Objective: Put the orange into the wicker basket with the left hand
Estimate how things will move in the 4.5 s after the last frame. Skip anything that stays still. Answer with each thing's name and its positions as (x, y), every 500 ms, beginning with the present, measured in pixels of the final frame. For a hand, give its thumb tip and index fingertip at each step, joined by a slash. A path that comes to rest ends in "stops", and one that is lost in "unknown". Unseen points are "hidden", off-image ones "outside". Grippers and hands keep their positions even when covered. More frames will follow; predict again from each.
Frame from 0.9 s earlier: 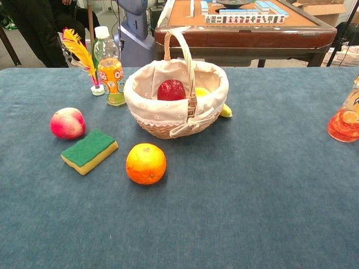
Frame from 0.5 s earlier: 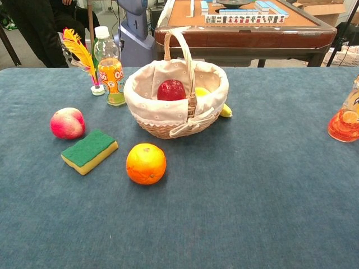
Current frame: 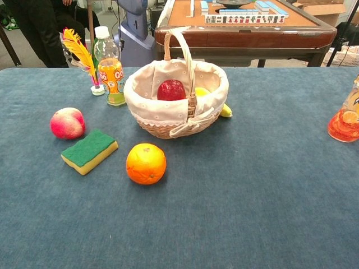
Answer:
orange: (146, 164) (146, 164) (146, 164) (146, 164) (145, 164) (142, 164) (117, 134) (112, 89) (132, 69) (149, 91)
white five-fingered robot hand: outside (8, 150)/(22, 91) (47, 180)/(102, 127) (89, 180)/(142, 132) (116, 184)/(165, 142) (123, 182)/(160, 146) (104, 152)/(133, 115) (103, 108)/(125, 67) (125, 89)/(144, 41) (126, 83)/(144, 23)

